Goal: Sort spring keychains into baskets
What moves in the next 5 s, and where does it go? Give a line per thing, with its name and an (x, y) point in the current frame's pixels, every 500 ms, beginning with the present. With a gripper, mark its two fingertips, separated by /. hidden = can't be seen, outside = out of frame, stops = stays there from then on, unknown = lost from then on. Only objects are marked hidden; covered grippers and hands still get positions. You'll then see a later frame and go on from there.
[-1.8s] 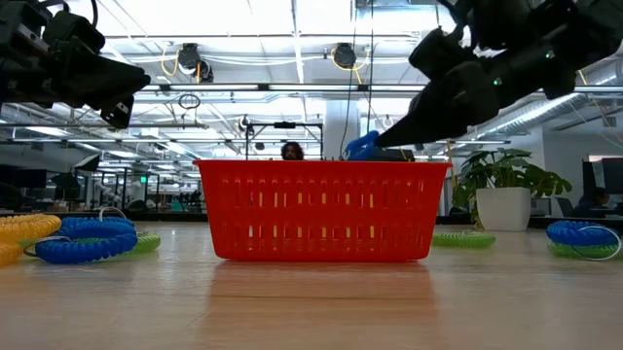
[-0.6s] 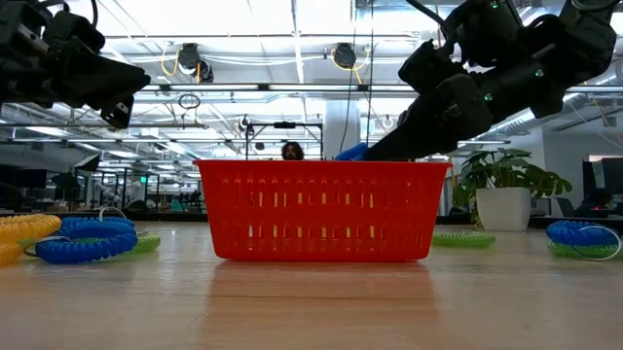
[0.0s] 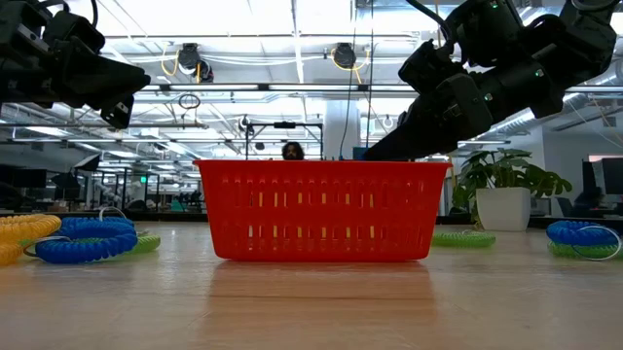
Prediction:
blue spring keychain: (582, 234) (582, 234) (582, 234) (582, 234) (586, 234) (596, 235) (541, 189) (494, 161) (478, 206) (512, 221) (493, 169)
green spring keychain: (461, 239) (461, 239) (461, 239) (461, 239) (461, 239) (461, 239) (461, 239) (464, 239) (480, 238) (521, 238) (533, 238)
green spring keychain: (586, 248) (586, 248) (586, 248) (586, 248) (594, 248) (603, 247) (606, 246) stops
robot's right gripper: (371, 154)/(369, 155) (366, 138)/(364, 140) (476, 143)/(442, 155) (578, 206)/(527, 205) (585, 233)/(540, 230) (577, 235)/(556, 234) (577, 219)/(571, 219) (462, 157)/(459, 157) (443, 217)/(441, 216) (507, 217)/(505, 216) (486, 165)/(483, 165)

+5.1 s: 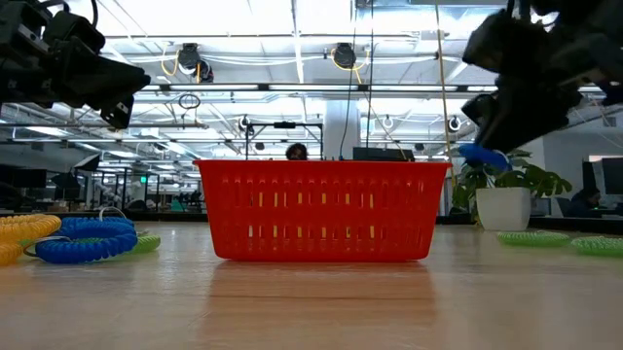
blue spring keychain: (485, 157) (451, 114) (409, 112) (365, 100) (350, 123) (349, 115) (349, 117) (349, 117) (346, 117) stops
robot's right gripper: (477, 157)/(475, 157) (444, 117)/(442, 118) (406, 116)/(405, 117) (364, 101)/(363, 102) (352, 122)/(352, 122) (351, 116)/(350, 116) stops

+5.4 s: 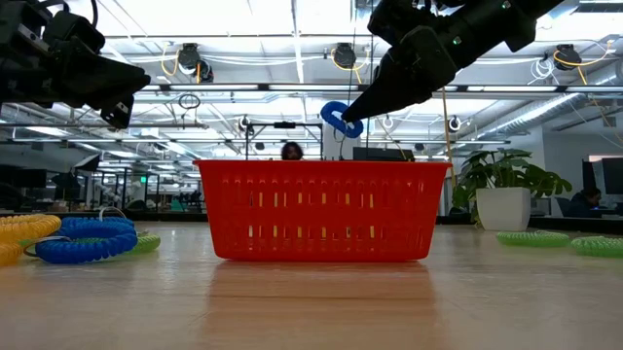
robot's right gripper: (350, 116)/(350, 116) (350, 116)/(350, 116) (350, 115)/(350, 116) (350, 115)/(350, 116) (353, 112)/(350, 115) (519, 194)/(486, 191) (548, 210)/(519, 204) (568, 255)/(538, 247) (560, 256)/(540, 250) (552, 254)/(541, 251) (546, 252)/(543, 251)

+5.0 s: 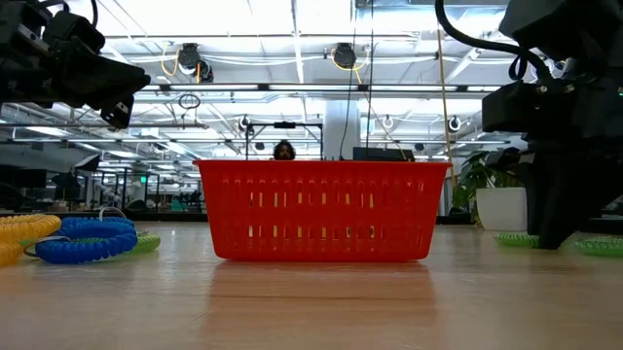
green spring keychain: (531, 239) (531, 239) (531, 239) (518, 231) (503, 219) (490, 203) (470, 176) (445, 139) (423, 97) (412, 77) (395, 68)
robot's right gripper: (546, 252)/(543, 251) (544, 252)/(541, 251) (544, 252)/(541, 251) (534, 236)/(531, 236) (517, 214)/(513, 214) (507, 196)/(503, 196) (486, 171)/(483, 171) (463, 134)/(460, 135) (439, 84)/(436, 85) (433, 68)/(430, 70) (416, 69)/(412, 70)

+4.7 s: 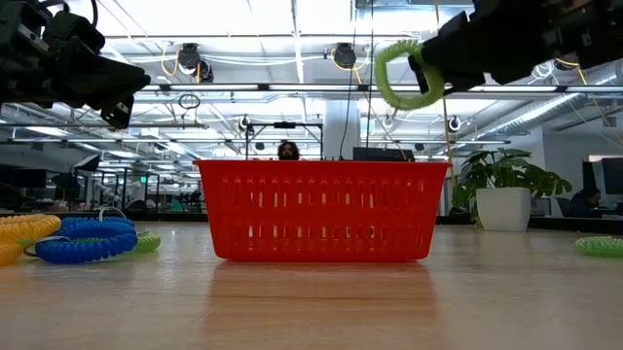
green spring keychain: (410, 75) (385, 64) (370, 86) (353, 131) (334, 191) (318, 239) stops
green spring keychain: (612, 247) (612, 247) (612, 247) (612, 247) (612, 247) (612, 247) (612, 247) (612, 247) (612, 247) (614, 245) (620, 233)
robot's right gripper: (429, 63)/(425, 65) (406, 59)/(402, 61) (372, 73)/(370, 75) (378, 79)/(373, 81) (379, 78)/(372, 81) (366, 13)/(359, 20) outside (289, 14)/(284, 19) (547, 98)/(541, 98) outside/(602, 197) outside/(575, 256)

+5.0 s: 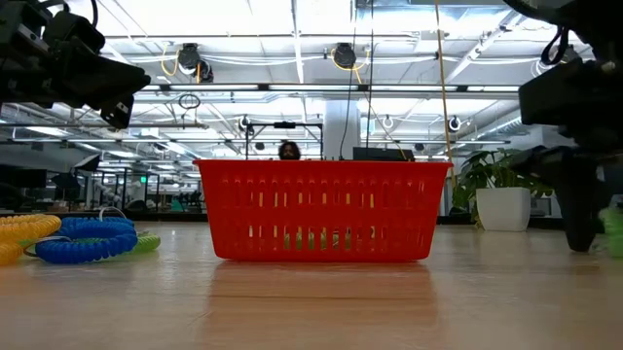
green spring keychain: (620, 233) (586, 236) (580, 232) (580, 232) (580, 232) (580, 232) (580, 232) (580, 232) (580, 231) (546, 187) (508, 115)
robot's right gripper: outside/(575, 256) (597, 262)/(574, 257) (585, 259)/(580, 258) (585, 259)/(580, 258) (585, 259)/(579, 258) (585, 259)/(579, 258) (585, 259)/(580, 258) (585, 259)/(580, 258) (578, 250)/(573, 249) (551, 207)/(545, 207) (514, 147)/(508, 148)

